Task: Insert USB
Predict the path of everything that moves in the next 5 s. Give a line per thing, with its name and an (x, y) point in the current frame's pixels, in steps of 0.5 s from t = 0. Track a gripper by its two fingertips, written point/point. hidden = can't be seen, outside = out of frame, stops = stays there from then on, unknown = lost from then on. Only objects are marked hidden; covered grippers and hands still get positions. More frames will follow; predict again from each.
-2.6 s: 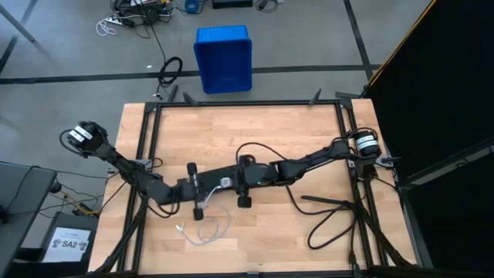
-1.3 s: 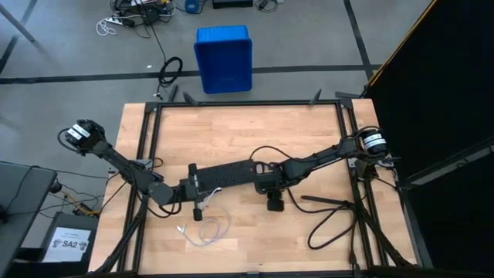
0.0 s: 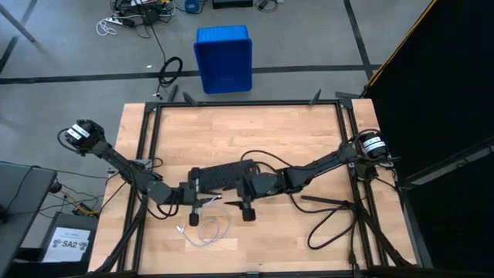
white USB cable: (208, 225) (209, 220) (211, 218) (213, 215) stops
robot's left gripper: (221, 196)/(221, 196) (219, 177)/(219, 177) (217, 170)/(217, 170) (219, 168)/(219, 168) (218, 169)/(218, 169) (219, 170)/(219, 170) (218, 169)/(218, 169) (219, 168)/(219, 168) (221, 167)/(221, 167) stops
robot's right gripper: (224, 204)/(223, 193) (221, 204)/(220, 196) (213, 183)/(214, 176) (215, 188)/(214, 182) (214, 186)/(213, 180) (214, 181)/(214, 181) (222, 201)/(222, 198) (225, 181)/(224, 177) (221, 180)/(222, 175) (219, 179)/(220, 175) (220, 174)/(220, 173)

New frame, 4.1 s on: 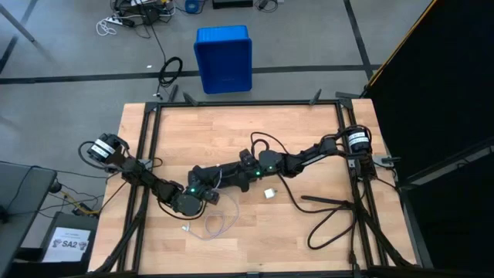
white USB cable: (215, 214) (215, 214) (216, 213) (217, 213) (218, 214) (222, 218) stops
robot's left gripper: (221, 167)/(221, 167) (223, 167)/(223, 167) (223, 167)/(223, 167) (215, 170)/(217, 174) (208, 178)/(213, 186) (204, 175)/(206, 178) (204, 173)/(206, 179) (205, 174)/(208, 182) (215, 176)/(215, 177) (228, 158)/(228, 158) (199, 140)/(199, 140)
robot's right gripper: (221, 179)/(222, 175) (219, 179)/(220, 175) (220, 173)/(220, 173) (220, 176)/(220, 176) (232, 203)/(232, 203) (243, 209)/(243, 208) (246, 208)/(245, 201) (248, 201)/(246, 191) (251, 185)/(251, 184) (270, 169)/(270, 169) (299, 156)/(299, 156)

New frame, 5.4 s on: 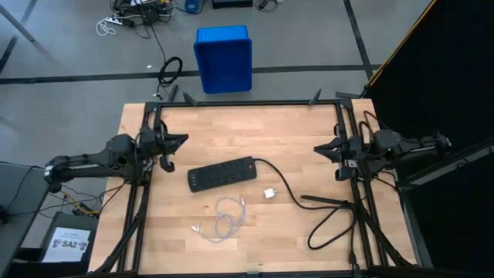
robot's left gripper: (189, 136)/(189, 136) (191, 142)/(191, 142) (195, 149)/(195, 149) (197, 157)/(197, 157) (198, 159)/(198, 159) stops
robot's right gripper: (314, 149)/(314, 149) (314, 153)/(314, 153) (308, 156)/(308, 156) (307, 159)/(307, 159) (307, 160)/(307, 160) (307, 157)/(307, 157) (307, 158)/(307, 158) (305, 160)/(305, 160) stops

